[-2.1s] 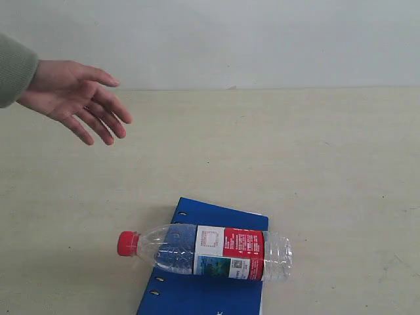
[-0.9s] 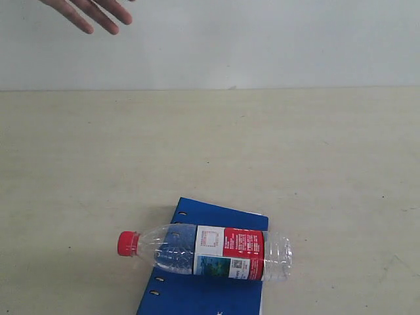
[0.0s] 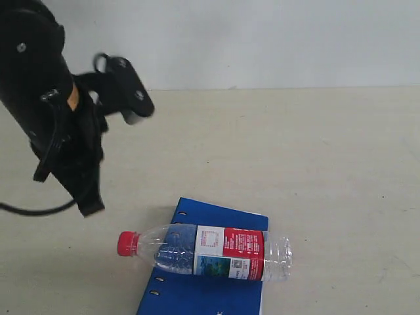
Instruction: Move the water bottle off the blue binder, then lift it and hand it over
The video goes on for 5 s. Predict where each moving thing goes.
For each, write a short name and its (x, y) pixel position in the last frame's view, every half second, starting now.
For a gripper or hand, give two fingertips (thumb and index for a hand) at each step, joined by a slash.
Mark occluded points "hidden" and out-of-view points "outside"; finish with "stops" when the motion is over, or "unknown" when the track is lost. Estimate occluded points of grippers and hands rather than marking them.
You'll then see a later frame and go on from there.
clear water bottle with red cap: (206, 252) (205, 252) (203, 251) (160, 209) (101, 141) (80, 94) (68, 97) (97, 152) (89, 176) (88, 190) (90, 186)
human hand: outside (83, 0)/(108, 17) (87, 0)/(116, 10) (81, 0)/(111, 8) (72, 0)/(103, 7) (77, 0)/(107, 1) (68, 0)/(96, 0) (65, 0)/(93, 0) (75, 0)/(103, 2) (79, 0)/(106, 2) (73, 0)/(101, 0)
robot's left gripper: (85, 166)/(86, 169) (145, 210)/(132, 281) (156, 226)/(148, 274) (125, 212)/(118, 238) (47, 117)/(47, 141) (23, 115)/(43, 126) (27, 116)/(49, 125) (38, 154)/(57, 164) (29, 157)/(50, 169) (11, 275)/(40, 297) (41, 230)/(72, 247)

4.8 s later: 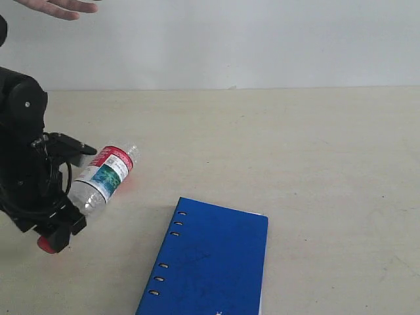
clear water bottle with red cap: (94, 188) (82, 182) (55, 141) (37, 92) (35, 171) (44, 170) (51, 156) (47, 150) (41, 145) (37, 141) (36, 140)
human hand: (73, 0)/(101, 0) (72, 0)/(100, 0) (74, 0)/(102, 0) (75, 0)/(103, 0) (72, 0)/(98, 0) (74, 0)/(101, 0) (77, 0)/(104, 1) (80, 0)/(107, 0) (82, 0)/(109, 0) (92, 0)/(119, 2) (113, 0)/(141, 8)
robot's left gripper: (27, 237)/(57, 257) (29, 230)/(47, 242) outside/(10, 132) outside outside outside/(27, 141) (11, 123)/(37, 130) outside/(33, 118) outside/(46, 111) (27, 105)/(66, 108) (116, 222)/(119, 223)

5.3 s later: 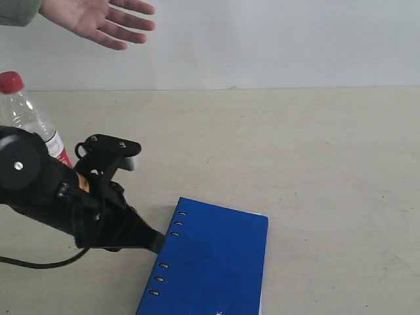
blue ring binder: (209, 266) (209, 266) (209, 266) (209, 266) (209, 266) (209, 266) (208, 265) (206, 263) (204, 262) (202, 260) (205, 253)
human hand: (126, 0)/(154, 11) (138, 4)/(166, 32) (151, 7)/(177, 53) (156, 6)/(183, 59) (157, 2)/(184, 54) (156, 0)/(184, 51) (154, 1)/(182, 52) (152, 2)/(179, 54) (150, 1)/(177, 53) (153, 3)/(179, 58) (156, 3)/(182, 59)
robot's left gripper: (139, 241)/(141, 242) (146, 259)/(148, 261) (146, 259)/(148, 260) (126, 235)/(128, 237) (147, 256)/(149, 258) (151, 261)/(153, 262) (145, 276)/(147, 278) (148, 272)/(150, 273) (148, 271)/(150, 272) (149, 270)/(151, 271) (153, 263)/(155, 264)
robot's right gripper: outside outside outside (417, 138)/(417, 138) (336, 242)/(336, 242) (307, 267)/(307, 267) (266, 248)/(270, 247) (242, 224)/(266, 218) (252, 201)/(269, 208) (233, 219)/(250, 225) (215, 231)/(227, 234)

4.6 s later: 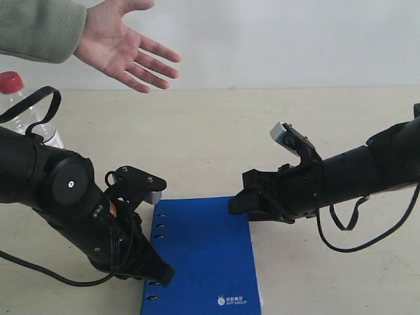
blue ring binder: (201, 259) (206, 252) (212, 219) (230, 226) (236, 236) (237, 244) (231, 237) (230, 235) (234, 242) stops
human hand: (154, 4)/(180, 59) (156, 3)/(182, 59) (155, 1)/(181, 56) (146, 0)/(174, 46) (143, 0)/(172, 47) (142, 0)/(171, 50) (143, 0)/(173, 49) (144, 0)/(174, 48) (144, 0)/(173, 48) (143, 0)/(172, 46) (140, 0)/(170, 43)
robot's left gripper: (147, 273)/(149, 274) (151, 261)/(153, 262) (96, 228)/(136, 234) (138, 204)/(158, 204) (92, 264)/(114, 267) (93, 262)/(115, 265) (97, 244)/(126, 256) (87, 207)/(151, 214) (122, 213)/(160, 203) (99, 231)/(114, 193) (61, 221)/(103, 217)
robot's right gripper: (228, 213)/(245, 219) (216, 230)/(220, 231) (211, 200)/(212, 200) (216, 170)/(217, 170) (236, 204)/(237, 204) (229, 252)/(241, 250) (214, 226)/(214, 226) (242, 142)/(242, 142) (240, 147)/(240, 147) stops

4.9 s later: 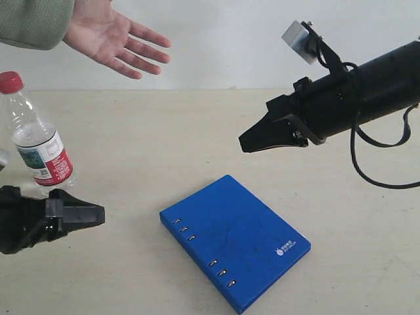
blue ring binder: (234, 242) (234, 242) (234, 242) (234, 242) (234, 242) (234, 242) (232, 242) (222, 241) (212, 241) (201, 232) (170, 192)
human hand: (140, 0)/(171, 44) (140, 0)/(170, 41) (139, 0)/(169, 39) (139, 0)/(169, 35) (139, 0)/(169, 31) (139, 0)/(169, 32) (138, 0)/(167, 34) (138, 0)/(167, 35) (138, 0)/(168, 40) (140, 0)/(168, 49) (137, 0)/(166, 45)
robot's left gripper: (71, 229)/(105, 217) (53, 237)/(89, 249) outside/(20, 221) outside (162, 130)/(172, 125) (97, 231)/(111, 229) (122, 243)/(146, 239) (134, 257)/(163, 249) (137, 247)/(165, 241) (133, 249)/(161, 246) (105, 250)/(132, 238)
robot's right gripper: (242, 145)/(242, 145) (242, 145)/(242, 145) (242, 145)/(242, 145) (240, 149)/(240, 149) (241, 150)/(241, 150) (264, 169)/(289, 169) (267, 203)/(295, 203) (244, 215)/(262, 219) (214, 228)/(232, 228) (210, 235)/(210, 235) (170, 165)/(170, 165)

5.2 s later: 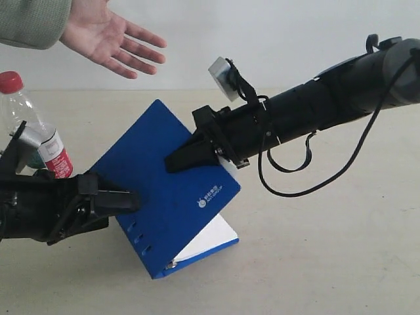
blue ring binder: (165, 191) (161, 169) (162, 184) (166, 167) (151, 86) (141, 58) (137, 55) (133, 54) (130, 53) (127, 57) (124, 59)
human hand: (136, 0)/(166, 45) (135, 0)/(164, 45) (136, 0)/(165, 46) (135, 0)/(165, 48) (145, 0)/(164, 28) (161, 12)/(161, 20) (160, 13)/(153, 20) (154, 11)/(144, 20) (148, 9)/(135, 20) (145, 14)/(130, 25) (143, 17)/(127, 27)
robot's left gripper: (110, 219)/(140, 203) (133, 196)/(161, 178) (132, 208)/(143, 209) (147, 166)/(153, 171) (138, 44)/(143, 45) (126, 13)/(131, 13) (63, 5)/(130, 6) outside (26, 93)/(31, 100) outside outside
robot's right gripper: (168, 165)/(168, 165) (163, 145)/(163, 145) (178, 183)/(202, 173) (211, 92)/(242, 61) (226, 53)/(247, 33) (226, 51)/(248, 33) (226, 51)/(248, 33) (237, 41)/(238, 41) outside outside outside

